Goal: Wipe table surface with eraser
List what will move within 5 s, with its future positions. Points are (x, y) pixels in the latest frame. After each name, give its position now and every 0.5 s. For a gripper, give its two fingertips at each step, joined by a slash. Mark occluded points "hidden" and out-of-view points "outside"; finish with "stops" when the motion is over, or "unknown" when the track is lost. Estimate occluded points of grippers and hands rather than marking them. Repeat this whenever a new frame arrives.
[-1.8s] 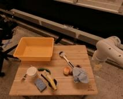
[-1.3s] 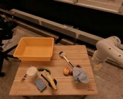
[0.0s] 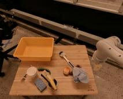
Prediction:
robot's right gripper: (93, 69)/(90, 58) (86, 71)/(81, 60) (73, 74)/(66, 63) (63, 75)/(53, 67) (62, 76)/(50, 70) (62, 76)/(49, 73) (62, 76)/(49, 73) (57, 72)/(44, 71) (47, 68)/(35, 71) (47, 67)/(36, 72) (50, 69)/(40, 74)

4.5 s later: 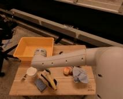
wooden eraser with black felt: (45, 75) (45, 75) (45, 75) (46, 75) (46, 75) (46, 75) (48, 74) (51, 72) (54, 72) (58, 74) (62, 77)
green cucumber: (44, 70) (44, 70) (44, 70) (44, 70) (44, 70) (44, 70) (45, 70) (45, 69) stops
red-orange apple: (67, 71) (67, 71) (67, 71) (67, 71) (67, 71) (67, 71) (67, 71) (67, 71) (67, 71) (68, 72) (69, 74)
robot's right gripper: (47, 67)/(36, 72) (50, 69)/(40, 74) (50, 71)/(40, 77) (50, 72)/(41, 79) (49, 73)/(42, 78) (46, 75)/(45, 76) (46, 73)/(45, 73) (48, 69)/(47, 70) (52, 69)/(51, 69) (55, 69)/(54, 70) (61, 73)/(60, 73)

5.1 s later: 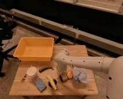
wooden eraser with black felt: (63, 77) (55, 80) (49, 80) (47, 77) (51, 72) (57, 71) (58, 72) (59, 73) (60, 76) (57, 79) (50, 82)
yellow banana: (52, 82) (48, 84) (44, 86) (43, 87) (43, 87) (43, 87) (43, 87) (43, 87) (43, 87) (43, 87) (41, 89)
small dark cup: (53, 83) (49, 85) (46, 87) (44, 88) (45, 88) (45, 88) (45, 88) (45, 88) (45, 88) (45, 88) (43, 89)
robot's right gripper: (61, 73)/(60, 74) (53, 77)/(52, 78) (45, 78)/(44, 79) (43, 74)/(43, 74) (48, 68)/(47, 69) (54, 68)/(53, 68) (57, 70)/(56, 70) (57, 71)/(56, 71) (57, 73)/(56, 73) (54, 76)/(54, 77) (46, 81)/(45, 83)

